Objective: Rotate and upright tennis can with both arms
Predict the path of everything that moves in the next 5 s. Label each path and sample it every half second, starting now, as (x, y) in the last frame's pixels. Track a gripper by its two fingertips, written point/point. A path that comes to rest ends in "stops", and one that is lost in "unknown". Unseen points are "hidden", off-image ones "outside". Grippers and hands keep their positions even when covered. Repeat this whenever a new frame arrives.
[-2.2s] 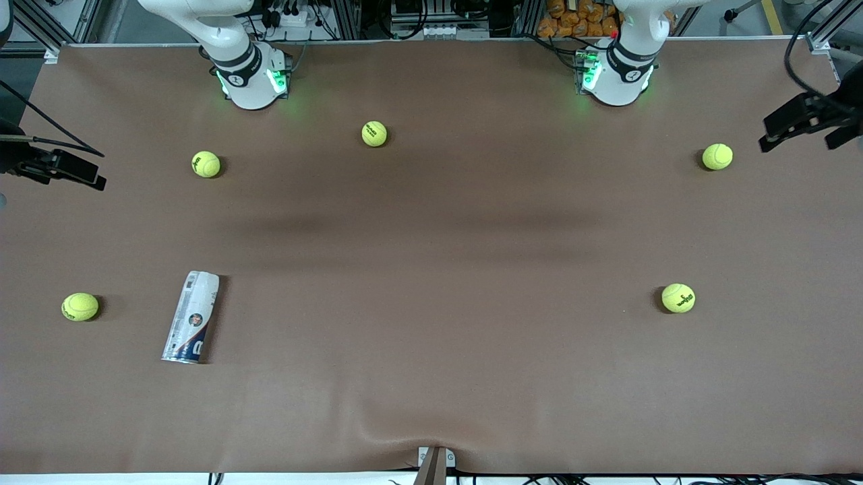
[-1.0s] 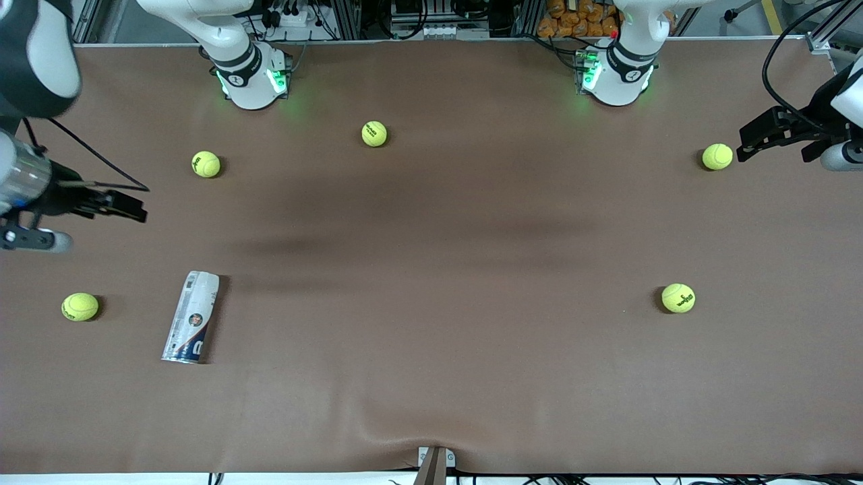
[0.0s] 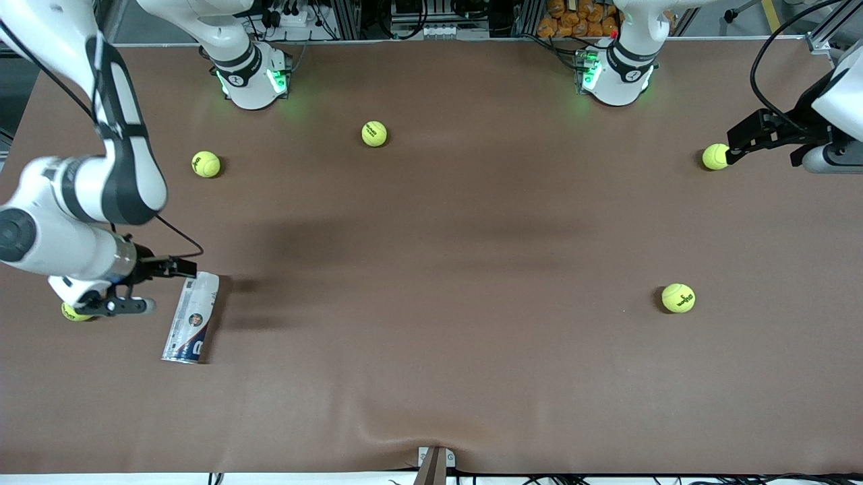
white and blue tennis can: (191, 317) (190, 317) (189, 317) (187, 317) (192, 327) (197, 338) (260, 330) (371, 304) (418, 263) (442, 251) (441, 255)
robot's left gripper: (730, 160)/(790, 161) (726, 160)/(786, 162) (716, 166)/(775, 169) (710, 171)/(768, 174) (711, 175)/(769, 178) (714, 180)/(772, 182) (720, 182)/(778, 183) (745, 181)/(803, 179) (726, 194)/(781, 193) (646, 232)/(683, 232) (573, 251)/(592, 241)
robot's right gripper: (152, 276)/(192, 274) (168, 300)/(205, 300) (171, 307)/(206, 307) (175, 306)/(210, 304) (180, 308)/(205, 306) (169, 326)/(194, 320) (248, 345)/(269, 324) (351, 317)/(357, 290) (413, 279)/(408, 254) (432, 267)/(428, 248) (427, 280)/(425, 253)

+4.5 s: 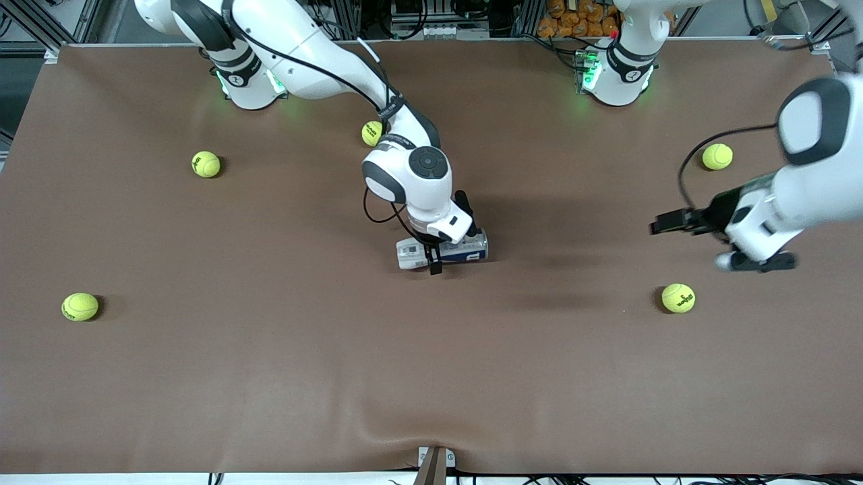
white and blue tennis can: (442, 251) (441, 255) (441, 259) (440, 264) (437, 263) (426, 265) (425, 269) (430, 262) (431, 251) (440, 239) (442, 233)
robot's left gripper: (651, 231)/(689, 231) (576, 249)/(596, 240) (530, 266)/(542, 250) (493, 275)/(500, 259) (467, 268)/(474, 254) (443, 268)/(445, 262) (445, 278)/(445, 278) (444, 275)/(445, 274) (436, 261)/(436, 260) (428, 235)/(429, 234) (425, 237)/(443, 231)
robot's right gripper: (432, 267)/(427, 248) (427, 280)/(425, 254) (430, 283)/(428, 252) (430, 268)/(434, 234) (379, 293)/(401, 260) (241, 333)/(281, 305) (106, 264)/(158, 244) (56, 187)/(109, 181) (37, 153)/(89, 155) (26, 141)/(79, 147) (13, 137)/(71, 144)

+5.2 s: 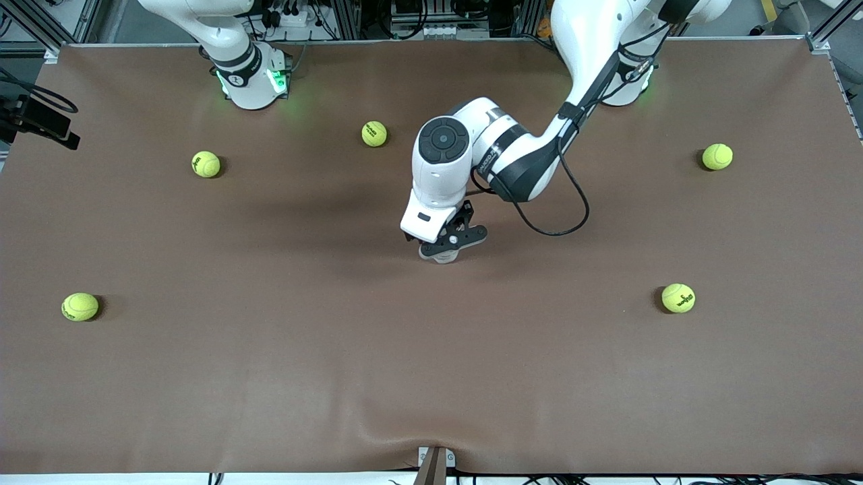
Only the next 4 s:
robot's left gripper: (419, 239)/(448, 230) (423, 236)/(464, 223) (509, 217)/(559, 205) (646, 188)/(704, 178) (738, 172)/(801, 167) (735, 171)/(797, 166) (732, 166)/(794, 161) (733, 170)/(796, 165) (739, 161)/(801, 155)

